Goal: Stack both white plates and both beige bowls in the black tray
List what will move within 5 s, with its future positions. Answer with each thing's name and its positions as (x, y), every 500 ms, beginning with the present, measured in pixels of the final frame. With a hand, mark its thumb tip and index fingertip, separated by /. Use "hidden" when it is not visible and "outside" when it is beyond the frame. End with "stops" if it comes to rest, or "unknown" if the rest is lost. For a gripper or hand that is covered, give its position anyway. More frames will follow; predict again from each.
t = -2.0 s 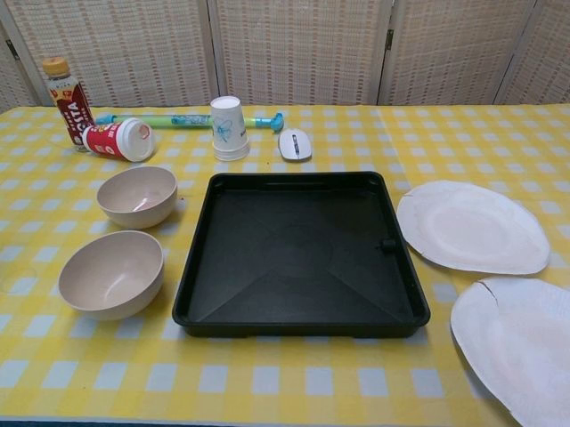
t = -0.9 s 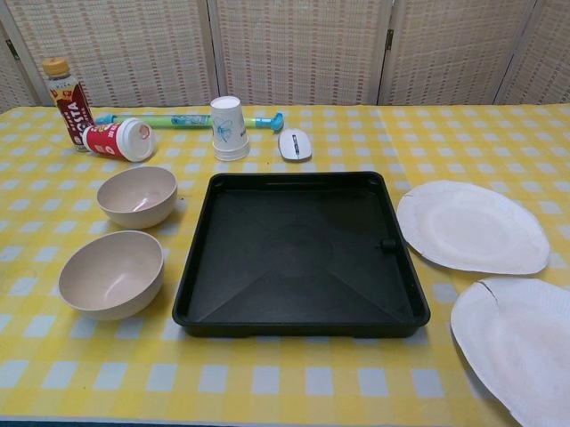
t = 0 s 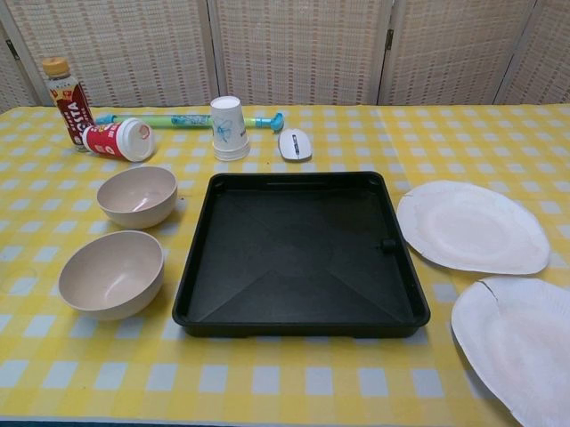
white paper plate: (541, 355) (537, 355) (526, 354) (537, 326) (508, 256) (375, 234) (293, 244) (305, 252) (309, 258) stops
right hand: outside outside (568, 378)/(566, 330) outside outside (449, 269)/(449, 260) (351, 267)/(347, 259) (370, 278)/(316, 210) (395, 288)/(326, 190) (540, 282)/(480, 181) (568, 289)/(555, 245)

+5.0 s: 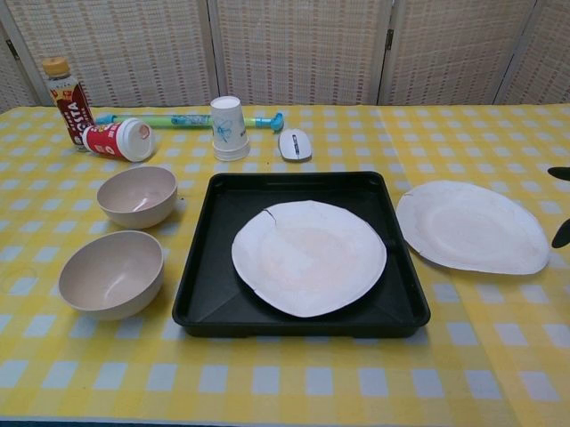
white paper plate: (473, 228) (473, 228) (473, 227) (472, 226) (468, 219) (473, 176) (422, 156) (325, 206) (302, 241) (304, 250) (304, 252)
right hand: (568, 289)/(555, 245) (553, 285)/(535, 246) (535, 280)/(521, 251) (514, 270)/(506, 250) (504, 255)/(506, 246) (525, 212)/(530, 204) (489, 197)/(494, 187) (379, 232)/(381, 223) (354, 266)/(345, 246) (371, 293)/(317, 194) (433, 273)/(376, 140)

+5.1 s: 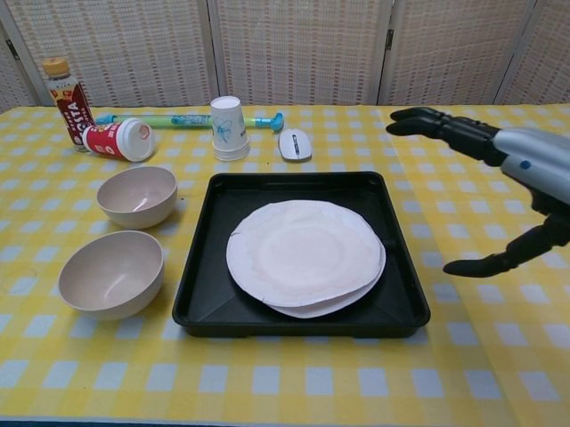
beige bowl: (112, 275) (112, 275) (112, 275) (112, 275) (113, 273) (117, 265) (125, 252) (220, 223) (287, 225) (302, 228) (307, 230)
left hand: outside outside (16, 334)/(41, 292) (61, 332)/(81, 298) (82, 320)/(98, 293) (95, 306)/(98, 291) (101, 294)/(104, 278) (184, 252)/(187, 239) (250, 242)/(255, 230) (270, 253)/(289, 212) (275, 266)/(316, 179)

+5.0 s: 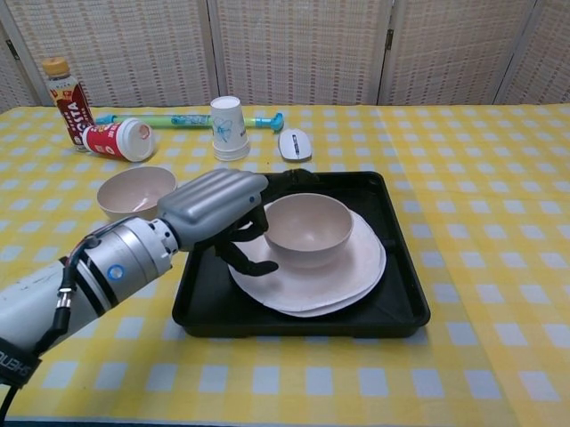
beige bowl: (137, 197) (137, 197) (137, 197) (137, 197) (166, 188) (198, 175) (262, 172) (301, 199) (306, 215) (309, 222) (309, 222)
left hand: (275, 266)/(316, 179) (227, 243)/(265, 180) (147, 219)/(167, 197) (138, 223)/(149, 206) (147, 208)/(152, 197) (167, 191)/(171, 181) (228, 192)/(232, 181) (267, 218)/(271, 207) (268, 238)/(282, 202) (257, 254)/(297, 158) (0, 191)/(32, 126)

